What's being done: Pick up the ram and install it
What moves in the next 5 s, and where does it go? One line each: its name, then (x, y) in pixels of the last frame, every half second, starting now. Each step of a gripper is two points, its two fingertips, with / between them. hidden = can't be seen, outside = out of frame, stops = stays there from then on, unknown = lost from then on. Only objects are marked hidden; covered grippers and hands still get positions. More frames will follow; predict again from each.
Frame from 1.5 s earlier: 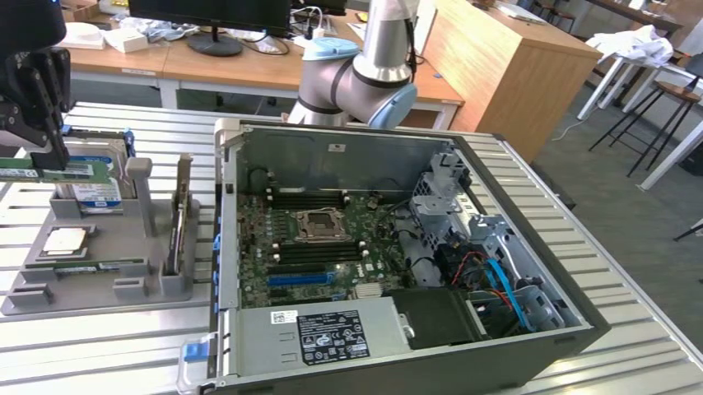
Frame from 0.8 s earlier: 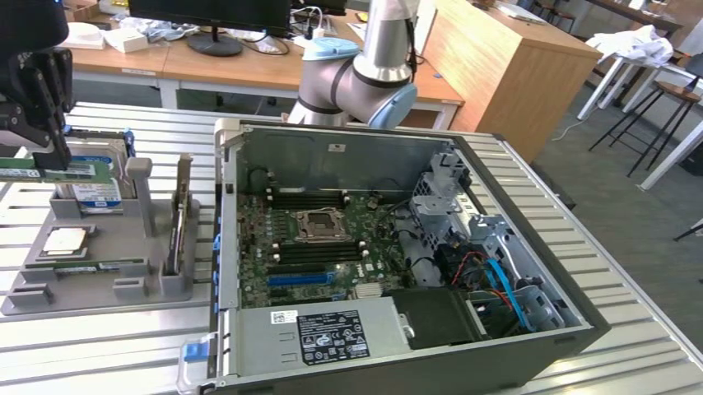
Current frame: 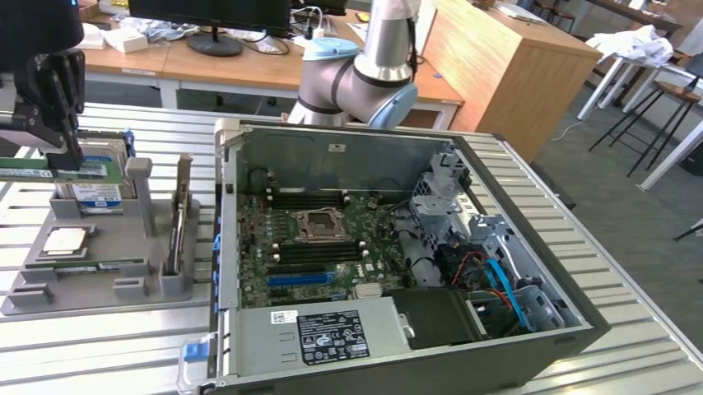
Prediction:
green RAM stick: (46, 170) (68, 171) (90, 171) (112, 172) (133, 172) (149, 172) (165, 173) (180, 173) (194, 173) (210, 174) (226, 174)
gripper: (69, 165)/(68, 166) (95, 165)/(94, 167) (128, 166)/(127, 167) (143, 167)/(143, 168) (159, 167)/(158, 168) (174, 168)/(174, 169) (189, 168)/(189, 169) (204, 168)/(204, 170) (219, 169)/(219, 170) (234, 169)/(234, 170) (249, 170)/(249, 171)

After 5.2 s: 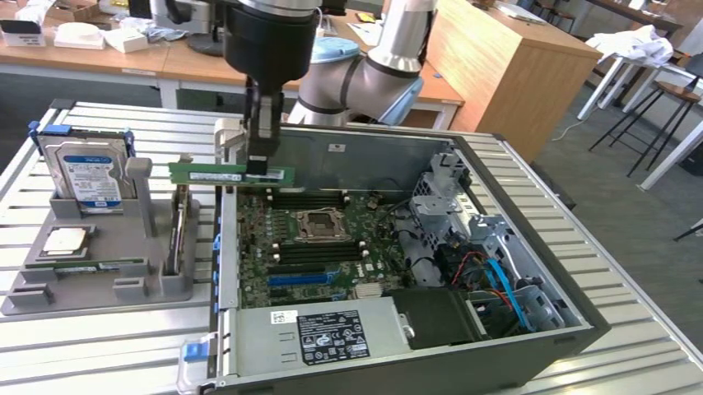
green RAM stick: (232, 174) (247, 174) (261, 175) (275, 176) (288, 176) (300, 176) (312, 176) (324, 177) (334, 177) (340, 176) (340, 174)
gripper: (255, 170)/(255, 171) (268, 170)/(269, 171) (283, 171)/(283, 172) (297, 171)/(297, 172) (309, 172)/(309, 173) (321, 172)/(321, 173) (333, 172)/(333, 173) (344, 173)/(345, 174) (355, 173)/(355, 174) (362, 173)/(362, 174) (362, 173)/(363, 174)

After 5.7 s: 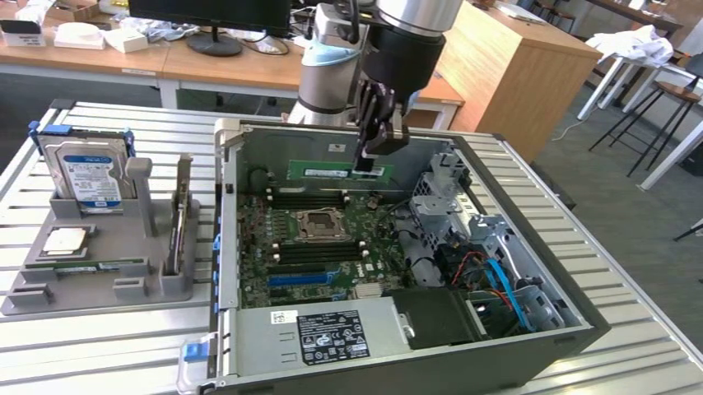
green RAM stick: (339, 171) (339, 168) (338, 164) (337, 161) (336, 158) (334, 161) (333, 166) (332, 171) (331, 176) (330, 180) (329, 184)
gripper: (360, 167)/(360, 168) (358, 163)/(358, 163) (356, 158)/(356, 159) (355, 155)/(355, 156) (355, 155)/(355, 156) (354, 157)/(354, 158) (353, 162)/(353, 163) (351, 167)/(352, 168) (350, 172)/(350, 172) (349, 176)/(349, 177) (348, 180)/(348, 181)

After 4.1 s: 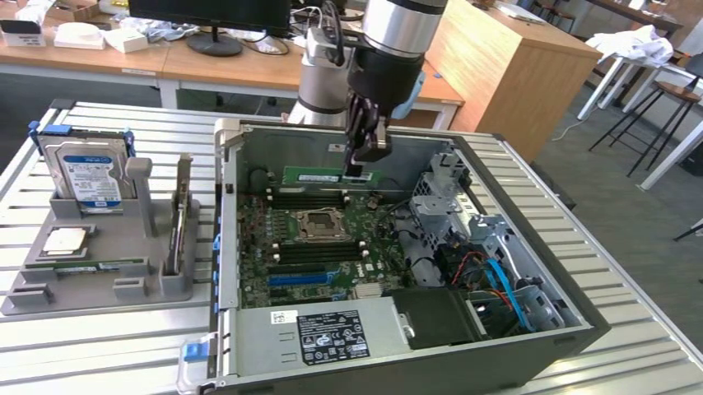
green RAM stick: (331, 177) (330, 181) (329, 185) (328, 188) (327, 192) (326, 195) (326, 198) (325, 201) (325, 203) stops
gripper: (350, 173)/(350, 173) (349, 177)/(349, 178) (347, 181)/(348, 182) (346, 185)/(347, 185) (345, 188)/(346, 189) (344, 191)/(345, 192) (344, 195)/(344, 196) (343, 198)/(343, 199) stops

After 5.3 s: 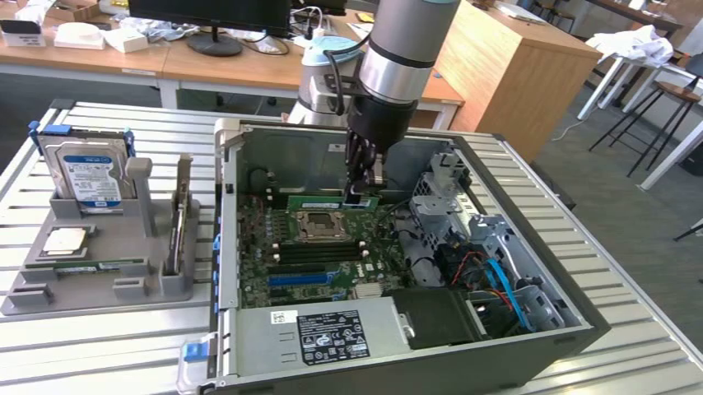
green RAM stick: (333, 204) (333, 204) (333, 204) (332, 205) (331, 208) (330, 211) (330, 214) (330, 216) stops
gripper: (349, 200)/(350, 201) (349, 200)/(350, 201) (349, 200)/(350, 201) (349, 202)/(349, 203) (348, 205)/(348, 205) (347, 208)/(347, 209) (346, 211)/(346, 212) (345, 213)/(346, 214) stops

